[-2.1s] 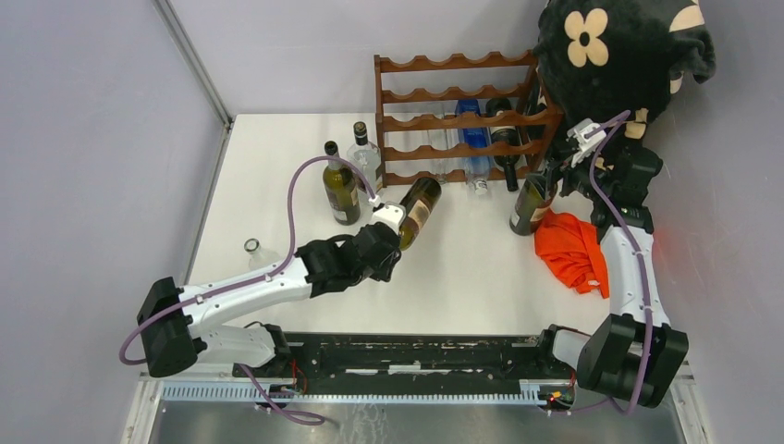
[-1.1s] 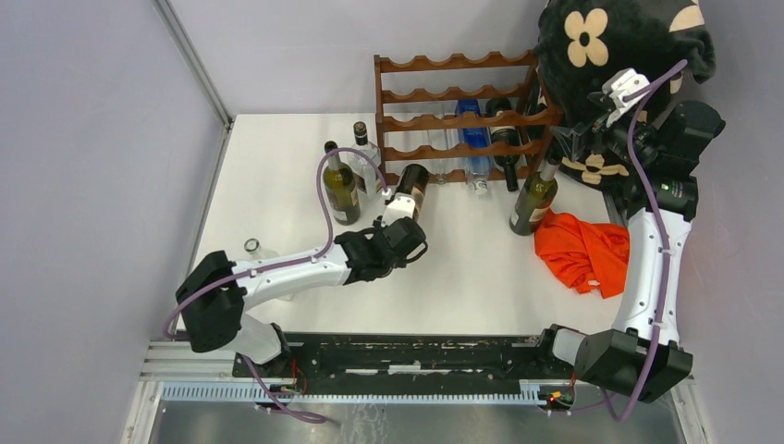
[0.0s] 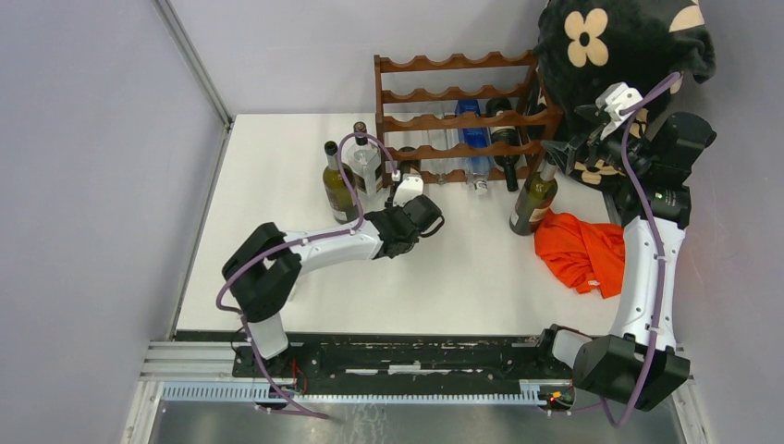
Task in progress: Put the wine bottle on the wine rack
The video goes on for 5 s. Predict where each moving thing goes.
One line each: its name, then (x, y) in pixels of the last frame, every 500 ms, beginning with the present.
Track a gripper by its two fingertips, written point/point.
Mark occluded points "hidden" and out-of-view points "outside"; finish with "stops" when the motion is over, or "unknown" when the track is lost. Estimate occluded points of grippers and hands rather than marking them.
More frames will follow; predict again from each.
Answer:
dark wine bottle: (404, 183) (403, 177) (403, 169) (402, 160) (402, 152) (403, 146) stops
robot's left gripper: (395, 225)/(406, 226) (396, 216)/(407, 217) (398, 208)/(408, 209) (398, 199)/(408, 199) (398, 188)/(408, 189) (400, 181)/(410, 182) (400, 176)/(409, 177) stops
robot's right gripper: (544, 140)/(577, 109) (542, 144)/(573, 112) (533, 158)/(561, 124) (525, 159)/(550, 122) (521, 162)/(546, 124) (521, 163)/(545, 126) (521, 166)/(545, 128) stops

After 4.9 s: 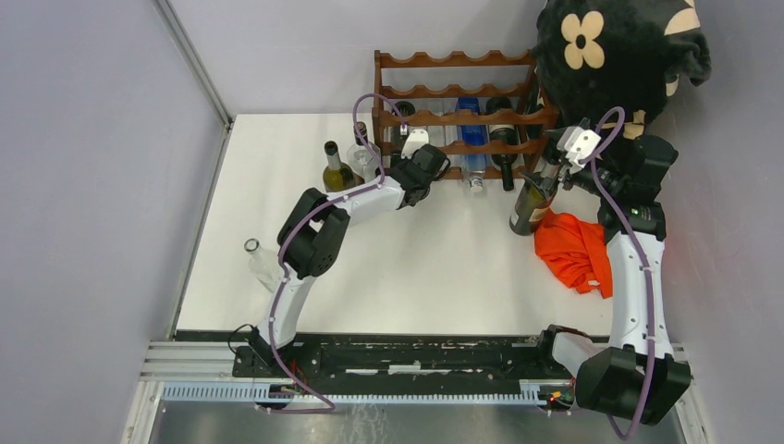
robot's left gripper: (395, 175)/(411, 175) (403, 185)/(419, 187) (420, 172)/(437, 175) (394, 139)/(420, 143) (362, 127)/(393, 129) (351, 139)/(383, 140) (347, 155)/(378, 159) (365, 184)/(390, 193) (365, 212)/(384, 225) (367, 225)/(382, 237) (374, 225)/(388, 238)
robot's right gripper: (521, 170)/(545, 133) (520, 175)/(543, 137) (518, 179)/(542, 138) (516, 186)/(538, 144) (512, 199)/(532, 157) (509, 222)/(528, 181) (510, 235)/(532, 199) (520, 229)/(548, 199) (527, 211)/(556, 180) (539, 186)/(572, 164) (531, 178)/(562, 162)

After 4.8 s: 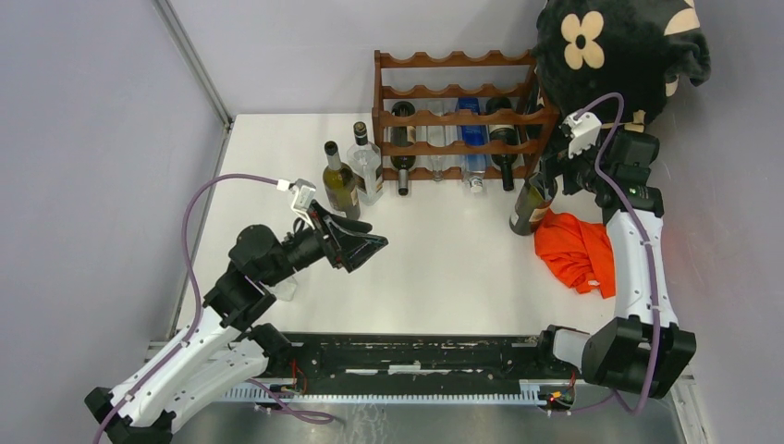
green wine bottle with brown label: (533, 200) (532, 201) (492, 225) (469, 259) (466, 269) (466, 271) (467, 273) (464, 276) (456, 283) (448, 289) (444, 296)
robot's left gripper: (372, 225)/(387, 238) (380, 232)/(393, 246) (407, 250)/(423, 271) (425, 254)/(442, 276) (447, 270)/(463, 295) (452, 282)/(468, 306) (453, 287)/(469, 308) (438, 288)/(454, 311) (420, 290)/(434, 315) (413, 288)/(424, 316) (414, 291)/(421, 320)
robot's right gripper: (532, 179)/(564, 162) (539, 170)/(549, 165) (515, 185)/(522, 181) (490, 221)/(493, 218) (487, 231)/(489, 227) (487, 232)/(489, 229) (487, 230)/(489, 227) (489, 246)/(498, 227) (507, 247)/(521, 216) (498, 291)/(491, 253) (490, 299)/(480, 273)

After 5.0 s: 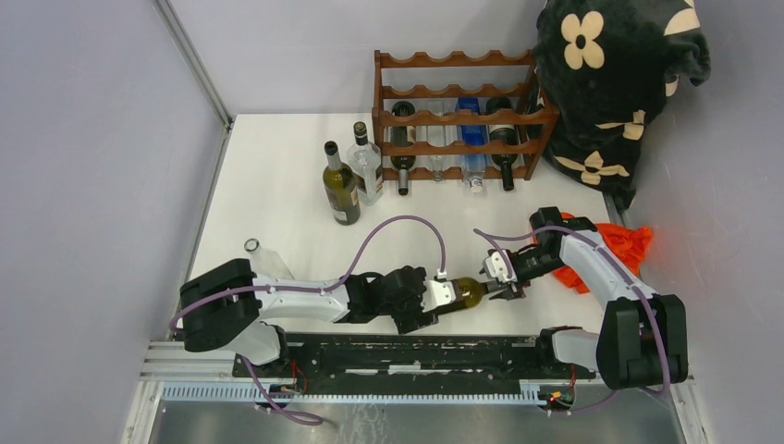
green wine bottle with brown label: (443, 297) (441, 295) (440, 289) (444, 279) (452, 267) (460, 254) (464, 247) (475, 233) (500, 196) (528, 177) (535, 166)
robot's left gripper: (414, 291)/(422, 320) (415, 289)/(423, 319) (413, 286)/(421, 315) (412, 265)/(429, 298) (405, 215)/(434, 249) (404, 143)/(439, 157) (425, 126)/(466, 118) (410, 106)/(459, 129) (397, 91)/(449, 121) (403, 93)/(454, 123) (404, 95)/(454, 126)
robot's right gripper: (489, 298)/(479, 274) (483, 299)/(477, 282) (481, 292)/(478, 281) (484, 286)/(483, 274) (500, 284)/(502, 272) (499, 278)/(502, 266) (501, 275)/(505, 264) (507, 266)/(513, 256) (528, 235)/(537, 227) (545, 223)/(556, 218) (547, 211)/(558, 207)

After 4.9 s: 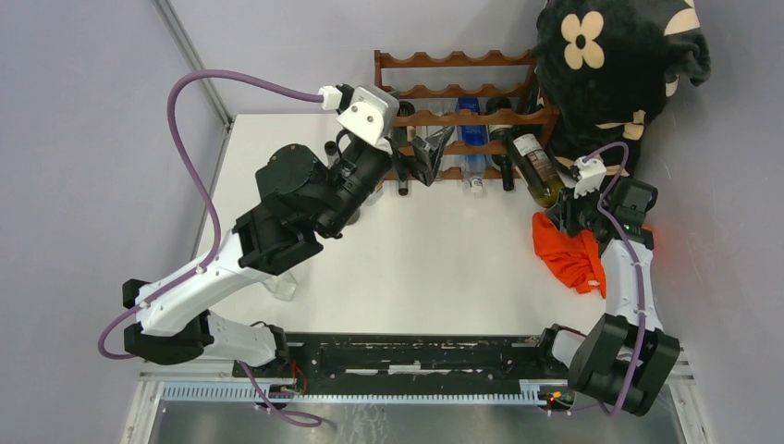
green wine bottle with brown label: (535, 167) (529, 161) (520, 150) (514, 133) (516, 116) (517, 108) (513, 107) stops
robot's left gripper: (404, 94)/(454, 125) (403, 95)/(453, 127) (394, 108)/(442, 140) (363, 142)/(406, 169) (352, 170)/(391, 193) (349, 178)/(387, 199) stops
robot's right gripper: (547, 212)/(558, 208) (542, 203)/(552, 201) (530, 191)/(540, 189) (519, 172)/(529, 170) (518, 157)/(529, 157) (514, 151)/(525, 151) (507, 148)/(518, 148) (507, 145)/(518, 146) (507, 145)/(518, 146) (508, 141)/(521, 142) (509, 134)/(524, 134)

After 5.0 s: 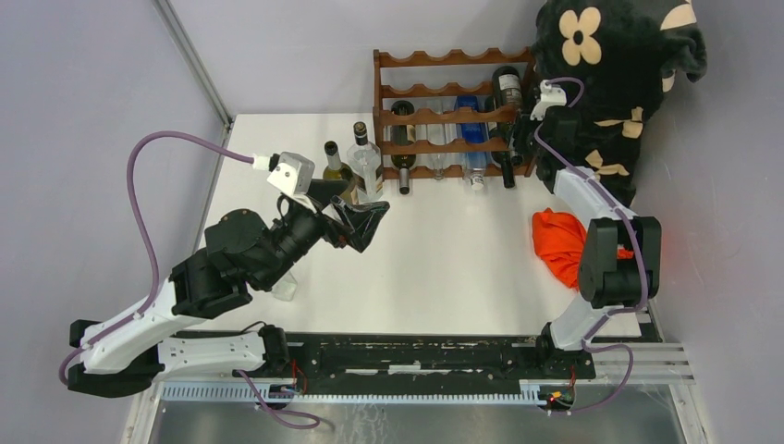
robot's left gripper: (350, 182)/(387, 202) (348, 184)/(385, 204) (348, 186)/(385, 205) (347, 186)/(384, 205) (342, 185)/(379, 205) (350, 184)/(388, 204) (373, 154)/(413, 173) (380, 144)/(416, 158) (354, 142)/(394, 154) (335, 128)/(371, 137) (348, 129)/(373, 138)
robot's right gripper: (510, 134)/(525, 134) (513, 156)/(529, 155) (515, 162)/(526, 162) (514, 157)/(523, 157) (510, 156)/(530, 153) (511, 170)/(532, 160) (485, 209)/(506, 180) (483, 234)/(502, 206) (484, 233)/(504, 203) (478, 236)/(497, 204) (478, 235)/(498, 204)

